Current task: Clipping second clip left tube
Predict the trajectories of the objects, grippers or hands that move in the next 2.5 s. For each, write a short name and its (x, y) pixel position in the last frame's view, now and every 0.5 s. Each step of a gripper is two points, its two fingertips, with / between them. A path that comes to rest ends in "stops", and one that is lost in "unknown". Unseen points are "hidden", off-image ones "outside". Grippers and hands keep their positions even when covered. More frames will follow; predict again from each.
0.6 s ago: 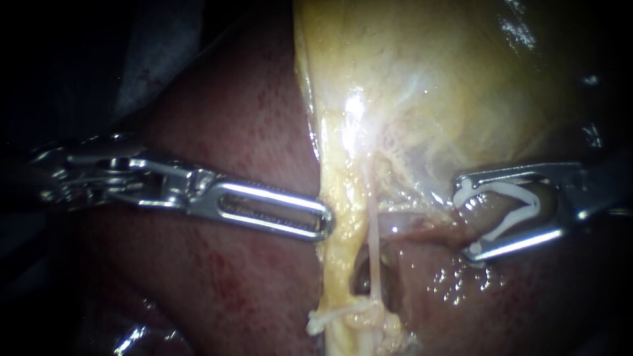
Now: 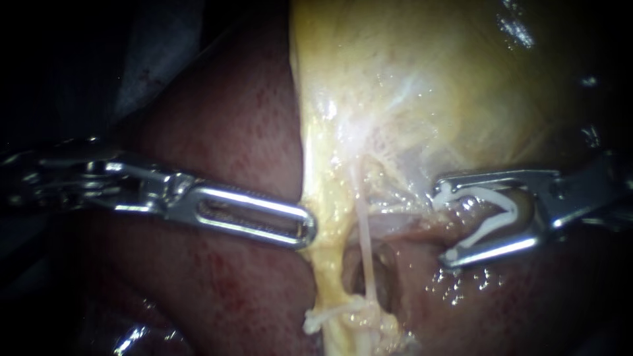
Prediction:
white surgical clip: (478, 217) (432, 243) (386, 269) (343, 292) (319, 300) (313, 305)
yellow duct tube: (328, 249) (323, 249) (317, 249) stops
left gripper: (314, 231)/(315, 225) (306, 234)/(309, 227) (299, 236)/(303, 229) stops
right gripper: (434, 182)/(441, 261) (397, 208)/(396, 285) (360, 234)/(351, 308) (322, 258)/(310, 329) (287, 279)/(288, 332) (283, 300)/(281, 317)

